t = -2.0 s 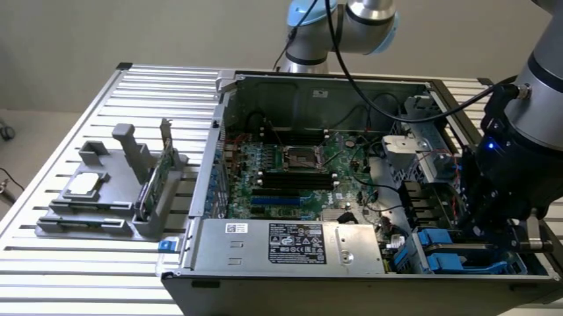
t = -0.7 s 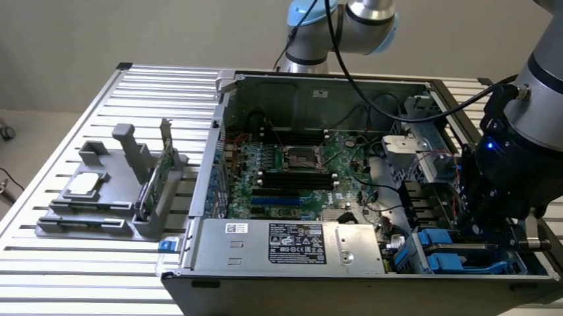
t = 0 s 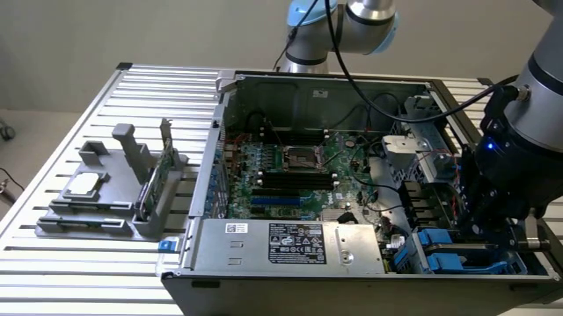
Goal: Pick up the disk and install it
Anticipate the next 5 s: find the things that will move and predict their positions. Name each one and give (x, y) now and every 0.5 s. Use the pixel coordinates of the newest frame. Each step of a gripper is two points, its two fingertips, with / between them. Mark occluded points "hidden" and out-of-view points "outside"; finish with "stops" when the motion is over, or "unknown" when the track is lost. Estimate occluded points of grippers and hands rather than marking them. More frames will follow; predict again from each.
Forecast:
gripper: (469, 235)/(467, 229) (469, 235)/(467, 229) (469, 235)/(467, 229) (468, 235)/(466, 230) (469, 236)/(467, 231) (469, 237)/(467, 232) (469, 239)/(467, 233) (475, 243)/(468, 226) (472, 241)/(465, 224) (464, 239)/(458, 222) (458, 238)/(451, 221)

